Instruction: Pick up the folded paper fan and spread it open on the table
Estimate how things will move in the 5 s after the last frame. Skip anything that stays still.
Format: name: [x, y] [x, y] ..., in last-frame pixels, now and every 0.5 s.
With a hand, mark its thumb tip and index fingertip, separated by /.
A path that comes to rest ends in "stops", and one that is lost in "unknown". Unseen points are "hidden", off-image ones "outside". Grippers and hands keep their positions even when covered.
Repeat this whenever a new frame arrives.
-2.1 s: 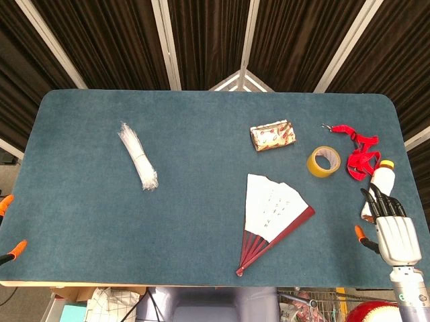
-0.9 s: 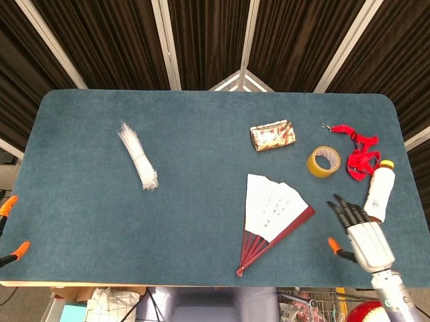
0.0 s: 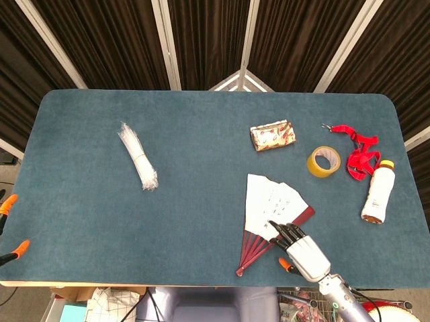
white paper folding fan with dark red ribs: [271, 215] [271, 215] [271, 215] [273, 216] [275, 219] [274, 219] [271, 220] [270, 214] [263, 199] [260, 181] [232, 189]
left robot hand: [29, 241]/[17, 195] [30, 240]/[18, 195] [31, 240]/[20, 195] [33, 240]/[22, 195] [34, 240]/[24, 195] [35, 240]/[25, 195] [35, 240]/[25, 195] [34, 240]/[24, 195] [33, 240]/[22, 195] [38, 238]/[29, 195] [65, 232]/[60, 185]
right robot hand: [280, 259]/[270, 241] [275, 256]/[266, 238] [273, 253]/[264, 238] [271, 251]/[264, 241] [273, 248]/[269, 244] [268, 249]/[266, 243] [260, 249]/[260, 243] [259, 240]/[261, 233] [252, 203]/[264, 200] [257, 188]/[267, 184] [228, 196]/[238, 193]

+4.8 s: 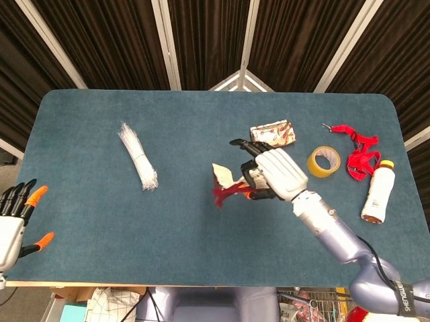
white paper folding fan with dark red ribs: [248, 181] [202, 203] [168, 213] [157, 214] [159, 216] [164, 216] [169, 214] [173, 202] [193, 176] [216, 163] [226, 168]
left robot hand: [53, 233]/[47, 187] [88, 229]/[87, 182] [105, 226]/[107, 183] [114, 219]/[117, 190] [123, 220]/[128, 198] [127, 219]/[130, 204] [127, 216]/[128, 206] [121, 210]/[120, 202] [119, 205]/[116, 197] [134, 205]/[131, 198] [149, 203]/[147, 196]
right robot hand: [243, 190]/[253, 186] [198, 209]/[209, 206] [163, 217]/[174, 215] [150, 219]/[161, 217] [153, 219]/[163, 217] [159, 218]/[170, 216] [165, 217]/[176, 215] [187, 204]/[198, 202] [224, 184]/[235, 184] [252, 174]/[264, 174] [262, 176]/[274, 176]

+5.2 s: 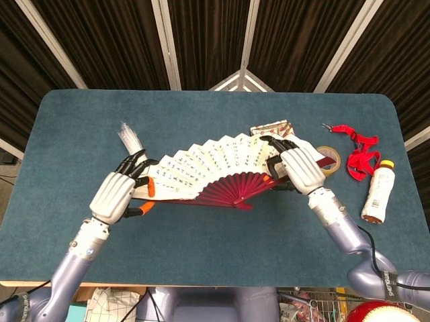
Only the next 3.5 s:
white paper folding fan with dark red ribs: [229, 170] [239, 173] [259, 188] [290, 204] [289, 203] [285, 205] stops
left robot hand: [154, 202]/[152, 196] [159, 191]/[158, 186] [154, 196]/[160, 174] [136, 203]/[147, 166] [105, 202]/[109, 158] [87, 200]/[89, 154] [40, 226]/[37, 181] [32, 235]/[24, 192]
right robot hand: [265, 178]/[276, 178] [271, 185]/[282, 186] [295, 205]/[298, 200] [331, 231]/[327, 216] [332, 228]/[323, 202] [335, 235]/[318, 190] [361, 216]/[355, 167] [357, 241]/[366, 192]

